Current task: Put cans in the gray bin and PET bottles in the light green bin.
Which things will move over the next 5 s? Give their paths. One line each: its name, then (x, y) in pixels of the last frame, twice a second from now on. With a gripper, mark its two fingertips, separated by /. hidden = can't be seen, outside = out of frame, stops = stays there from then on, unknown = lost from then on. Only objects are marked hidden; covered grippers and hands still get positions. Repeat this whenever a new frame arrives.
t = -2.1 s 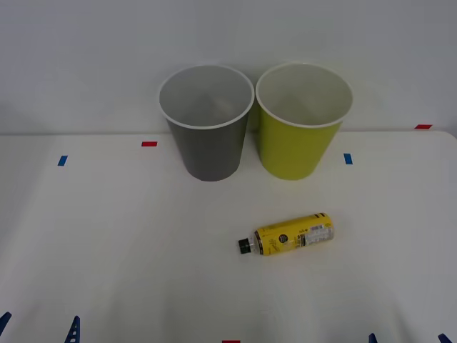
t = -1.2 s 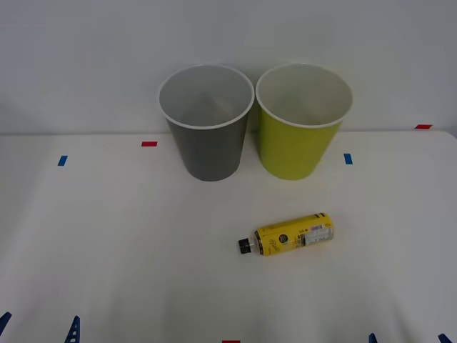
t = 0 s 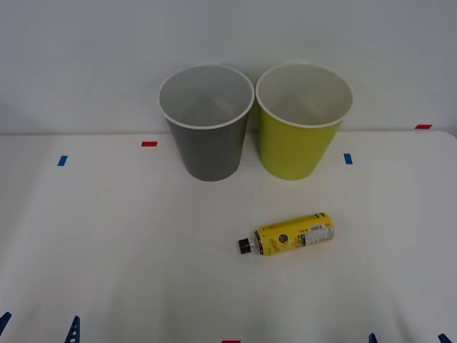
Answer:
robot's right gripper: (376, 338)/(439, 337) (376, 338)/(439, 337) (374, 339)/(436, 339) (371, 321)/(429, 322) (379, 301)/(431, 304) (377, 274)/(421, 278) (370, 243)/(406, 265) (356, 215)/(381, 257) (339, 207)/(354, 257) (330, 221)/(343, 273) (307, 198)/(319, 246)

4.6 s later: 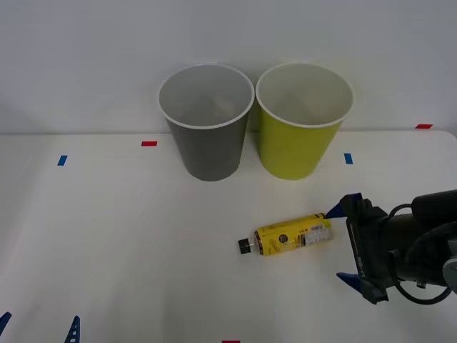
yellow-labelled PET bottle: (288, 235) (288, 235) (288, 235) (288, 235) (290, 236) (291, 237) (294, 237) (311, 232) (327, 227) (341, 214) (346, 190)
robot's right gripper: (326, 219)/(339, 271) (304, 198)/(317, 245) (307, 206)/(321, 251) (294, 212)/(308, 255) (290, 215)/(305, 257) (294, 227)/(301, 244) (299, 232)/(301, 240) (311, 223)/(316, 230) (325, 211)/(332, 215) (332, 197)/(341, 198) (336, 172)/(345, 170)

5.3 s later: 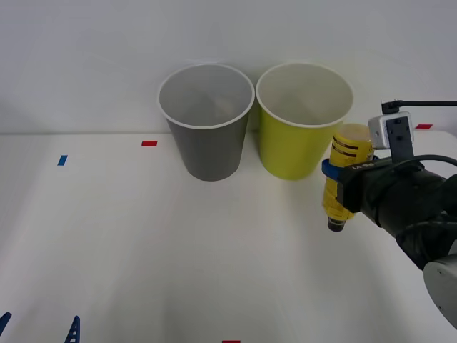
yellow-labelled PET bottle: (346, 174) (348, 150) (348, 131) (352, 90) (350, 37) (348, 19) (344, 15) (341, 21) (339, 27) (319, 90) (313, 121)
robot's right gripper: (334, 158)/(343, 156) (336, 135)/(346, 134) (336, 113)/(347, 113) (339, 74)/(349, 75) outside/(358, 0) outside outside outside outside outside outside

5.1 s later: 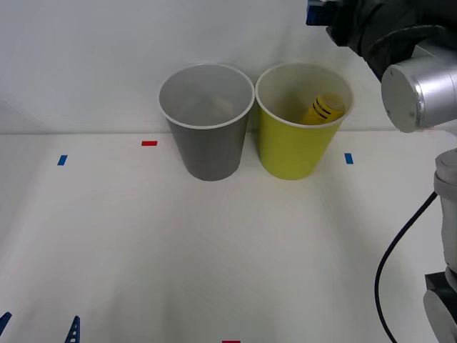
robot's right gripper: outside (334, 32)/(400, 33) (341, 111)/(398, 117) (338, 130)/(394, 136) (342, 145)/(405, 140) (346, 173)/(409, 167) (348, 207)/(410, 197) (352, 253)/(413, 247) (353, 302)/(412, 295) (349, 309)/(406, 303) (349, 309)/(407, 303)

